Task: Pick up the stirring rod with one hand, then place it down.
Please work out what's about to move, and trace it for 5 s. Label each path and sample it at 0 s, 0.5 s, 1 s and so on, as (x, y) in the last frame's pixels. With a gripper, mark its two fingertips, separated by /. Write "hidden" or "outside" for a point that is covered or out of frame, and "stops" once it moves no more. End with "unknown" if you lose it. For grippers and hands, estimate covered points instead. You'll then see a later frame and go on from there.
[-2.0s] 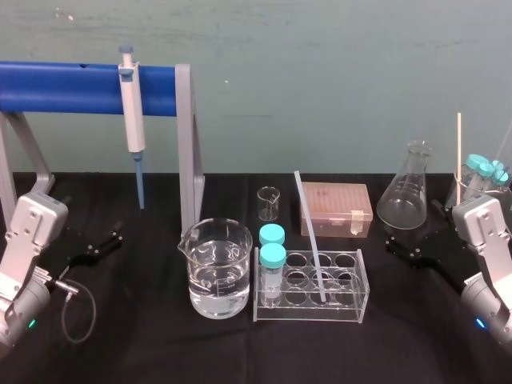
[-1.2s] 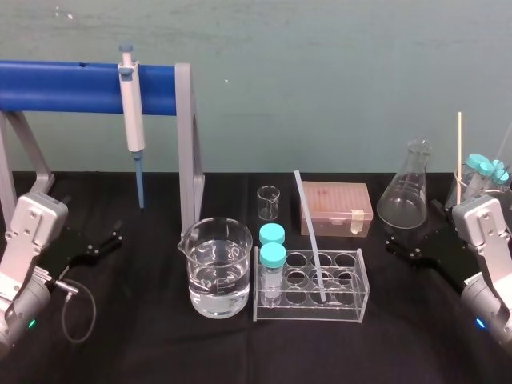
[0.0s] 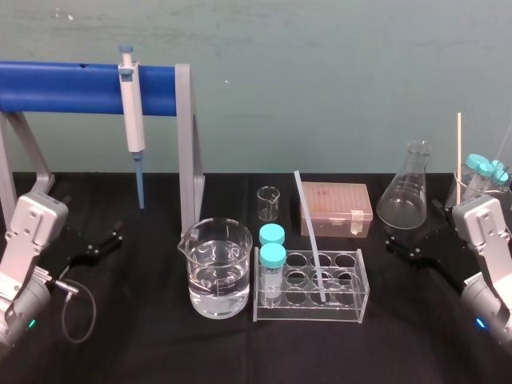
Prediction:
white stirring rod: (310, 236) (310, 236) (310, 236) (310, 236) (310, 236) (310, 236) (311, 229) (312, 216) (334, 180) (379, 130) (382, 132)
robot's right gripper: (385, 227)/(429, 204) (356, 179)/(398, 166) (295, 189)/(332, 176) (271, 199)/(308, 185) (272, 198)/(306, 186) (281, 195)/(298, 188) (291, 193)/(294, 191) (286, 177)/(290, 175) (320, 121)/(324, 119) (371, 83)/(375, 81) (374, 86)/(379, 84)

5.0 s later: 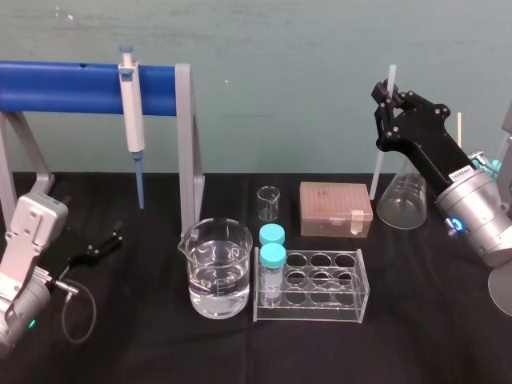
white stirring rod: (382, 132) (383, 134) (382, 137) (379, 138) (378, 138) (375, 140) (349, 172) (333, 198) (325, 215) (322, 230) (320, 233)
robot's right gripper: (374, 86)/(379, 84) (374, 88)/(379, 86) (373, 91)/(377, 89) (370, 92)/(374, 90) (368, 92)/(372, 90) (364, 97)/(368, 95) (338, 126)/(341, 124) (315, 157)/(318, 155) (308, 175)/(311, 173) (304, 193)/(307, 191) (304, 193)/(308, 191)

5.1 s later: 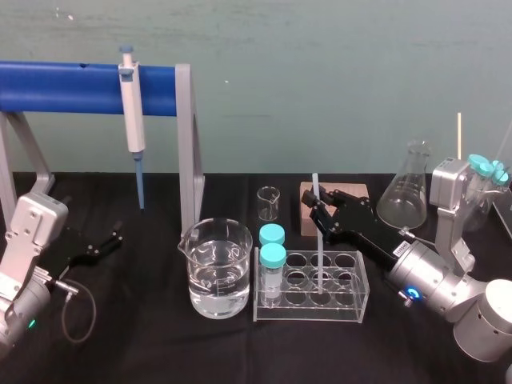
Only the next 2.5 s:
white stirring rod: (319, 233) (308, 238) stops
robot's right gripper: (302, 194)/(308, 189) (293, 197)/(313, 183) (309, 181)/(346, 164) (359, 194)/(401, 188) stops

